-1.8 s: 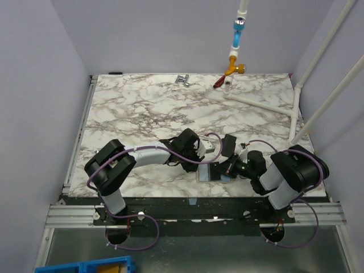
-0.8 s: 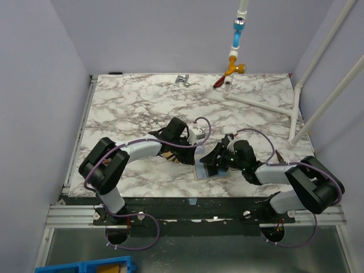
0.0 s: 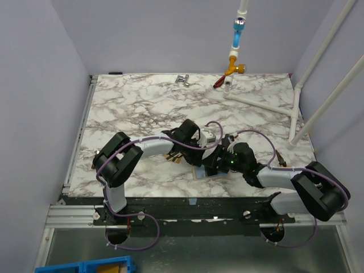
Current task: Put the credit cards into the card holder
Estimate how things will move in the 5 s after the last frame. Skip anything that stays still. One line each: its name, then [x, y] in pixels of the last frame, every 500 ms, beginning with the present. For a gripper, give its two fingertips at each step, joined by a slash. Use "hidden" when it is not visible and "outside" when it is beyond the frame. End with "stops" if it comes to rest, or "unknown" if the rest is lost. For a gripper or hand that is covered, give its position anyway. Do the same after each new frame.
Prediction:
black credit card: [212, 168] [212, 168] [212, 168] [212, 168] [211, 168] [209, 168] [204, 167] [202, 169] [200, 169] stops
robot's left gripper: [200, 165]/[200, 165] [200, 165]/[200, 165] [199, 165]/[200, 165] [199, 164]/[199, 165] [191, 162]/[192, 163] [192, 175]/[193, 175] [193, 174]/[193, 174] [191, 171]/[192, 171] [193, 171]/[193, 171] [191, 169]/[192, 169] [191, 166]/[192, 166]
robot's right gripper: [201, 162]/[210, 165] [205, 162]/[214, 166] [206, 162]/[217, 166] [203, 165]/[213, 167] [202, 165]/[213, 167] [202, 167]/[212, 169] [196, 170]/[207, 170] [197, 173]/[210, 173] [194, 173]/[206, 171] stops

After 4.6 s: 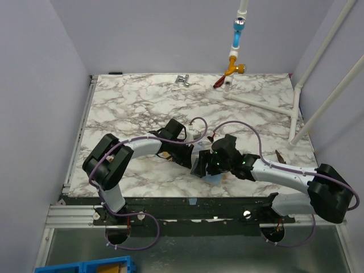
beige card holder: [207, 172] [206, 172] [205, 171] [205, 171] [204, 171] [204, 171] [203, 169] [202, 168] [199, 167] stops
robot's left gripper: [191, 167]/[192, 167] [191, 166]/[192, 166] [192, 165]/[192, 165] [191, 161]/[192, 162] [191, 163]/[191, 164] [191, 164]/[192, 165] [191, 165]/[193, 166] [191, 146]/[194, 149] [191, 143]/[194, 147] [182, 143]/[185, 146] [174, 143]/[178, 147]
robot's right gripper: [194, 172]/[206, 170] [195, 175]/[205, 173] [194, 167]/[207, 166] [214, 173]/[229, 176] [219, 174]/[234, 177] [220, 177]/[227, 179] [221, 171]/[221, 171] [219, 166]/[219, 166] [209, 155]/[209, 155] [198, 156]/[198, 156] [187, 165]/[203, 160]

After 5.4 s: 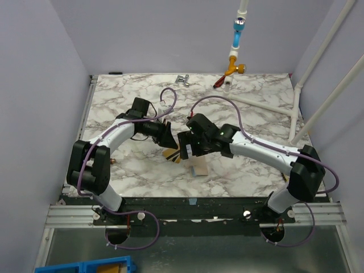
beige card holder: [199, 165] [199, 165] [199, 165] [199, 165] [199, 166] [198, 166] [216, 149] [214, 160] [204, 169] stops
robot's left gripper: [175, 144]/[178, 147] [182, 150]/[185, 154] [190, 152]/[194, 160] [191, 155]/[194, 165] [188, 158]/[190, 168] [188, 157]/[190, 167] [170, 110]/[182, 127] [144, 114]/[158, 126] [138, 113]/[153, 125] [155, 127]/[166, 141] [194, 159]/[194, 176]
robot's right gripper: [182, 156]/[200, 152] [202, 157]/[215, 158] [199, 163]/[211, 164] [198, 161]/[208, 163] [202, 161]/[207, 163] [201, 165]/[201, 165] [219, 148]/[219, 148] [216, 159]/[216, 159] [195, 171]/[204, 166] [197, 152]/[208, 150] [215, 156]/[220, 157]

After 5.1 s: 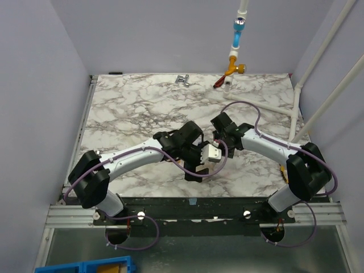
robot's left gripper: [202, 163]/[201, 181] [205, 169]/[204, 183] [200, 173]/[199, 180] [199, 175]/[196, 183] [202, 177]/[199, 185] [202, 182]/[199, 189] [202, 182]/[199, 188] [202, 182]/[200, 187] [202, 181]/[200, 186] stops
robot's right gripper: [214, 155]/[216, 155] [215, 160]/[218, 160] [220, 165]/[220, 165] [218, 171]/[218, 171] [215, 170]/[215, 170] [212, 171]/[212, 171] [208, 170]/[208, 170] [205, 168]/[208, 169] [202, 168]/[206, 168] [203, 170]/[208, 170] [204, 171]/[207, 171]

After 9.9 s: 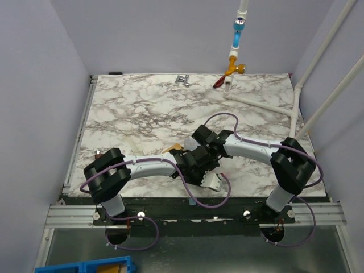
robot's left gripper: [197, 181]/[196, 183] [197, 182]/[196, 183] [197, 182]/[196, 183] [195, 180]/[194, 184] [190, 155]/[189, 174] [174, 138]/[179, 156] [155, 119]/[167, 134] [121, 106]/[138, 110] [123, 115]/[140, 120] [123, 117]/[140, 123] [122, 127]/[141, 132]
robot's right gripper: [203, 173]/[203, 173] [203, 174]/[203, 174] [203, 175]/[203, 175] [202, 177]/[202, 177] [201, 177]/[201, 177] [200, 176]/[201, 176] [184, 158]/[201, 157] [232, 109]/[250, 116] [256, 131]/[273, 138] [256, 124]/[274, 132] [250, 125]/[268, 130]

